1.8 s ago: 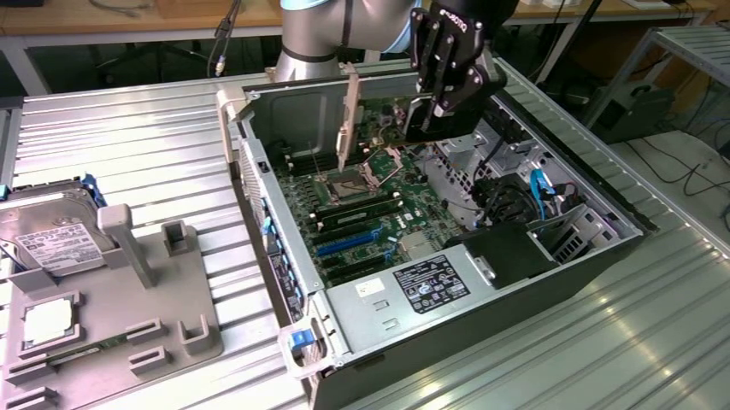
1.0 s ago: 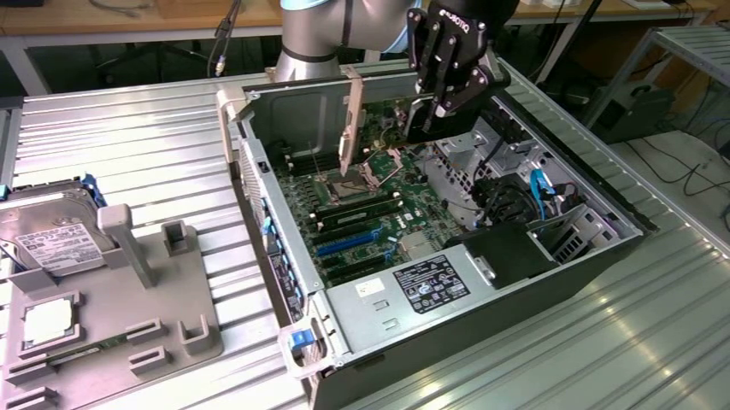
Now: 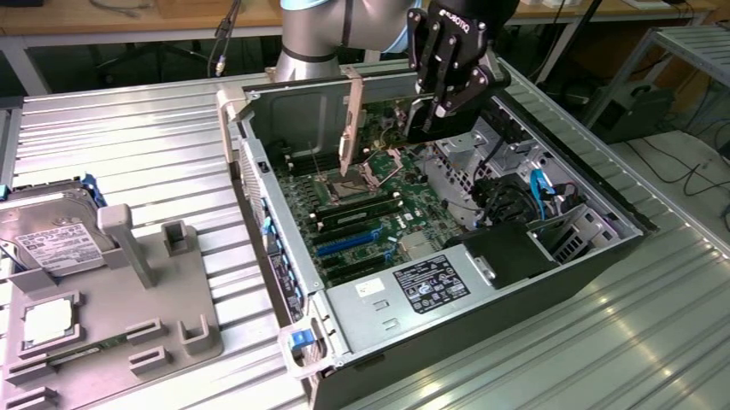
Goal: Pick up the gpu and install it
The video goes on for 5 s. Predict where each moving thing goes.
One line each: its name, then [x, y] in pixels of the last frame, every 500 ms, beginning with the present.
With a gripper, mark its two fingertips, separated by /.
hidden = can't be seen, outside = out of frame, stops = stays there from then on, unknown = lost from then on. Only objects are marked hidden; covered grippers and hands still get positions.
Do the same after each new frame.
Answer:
graphics card with metal bracket: [412, 116] [411, 118] [408, 121] [403, 124] [399, 126] [396, 131] [394, 136] [390, 142] [389, 145] [387, 148] [385, 152]
gripper: [422, 116]/[431, 127] [421, 118]/[430, 129] [419, 124]/[427, 135] [411, 124]/[419, 134] [408, 129]/[415, 139] [406, 133]/[413, 144] [403, 139]/[410, 150] [401, 145]/[408, 155] [400, 148]/[407, 158] stops

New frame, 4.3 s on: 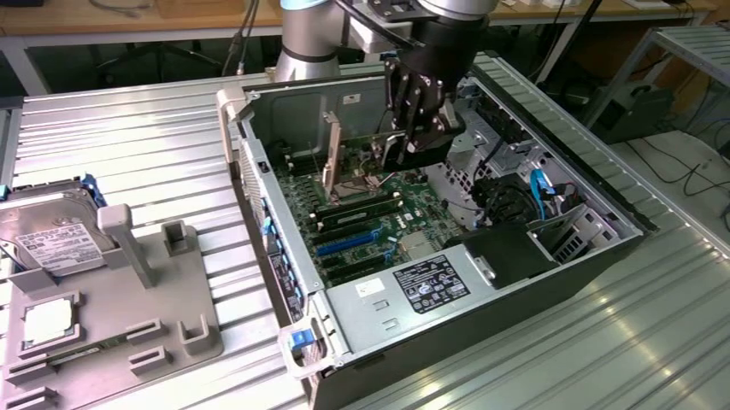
graphics card with metal bracket: [388, 147] [385, 151] [383, 154] [381, 158] [378, 161] [373, 165] [368, 168] [368, 170] [366, 172] [364, 177] [363, 180]
gripper: [399, 149]/[405, 159] [398, 151]/[405, 161] [395, 152]/[403, 162] [393, 156]/[401, 166] [390, 161]/[397, 171] [381, 166]/[388, 176] [377, 168]/[383, 178] [377, 171]/[384, 181] [376, 173]/[382, 184] [371, 178]/[377, 188] [371, 180]/[378, 190]

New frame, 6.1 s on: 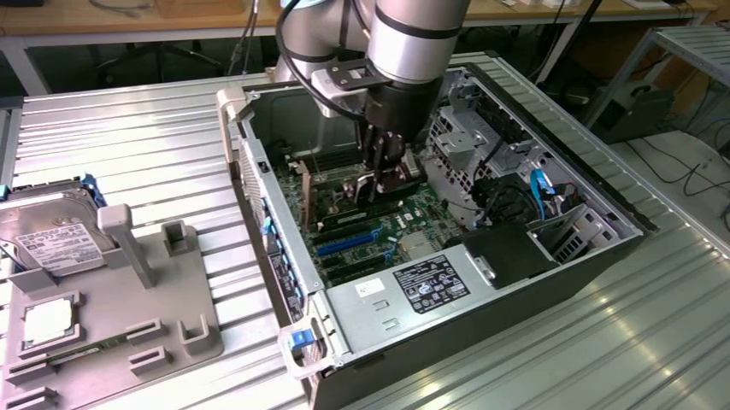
graphics card with metal bracket: [363, 186] [360, 189] [358, 192] [356, 196] [356, 198] [356, 201] [355, 205] [354, 208] [352, 211] stops
gripper: [371, 186]/[377, 196] [368, 188]/[374, 199] [367, 192]/[373, 203] [364, 195]/[370, 205] [364, 198]/[370, 209] [365, 202]/[371, 213] [364, 206]/[370, 217] [363, 210]/[368, 220] [361, 213]/[366, 223] stops

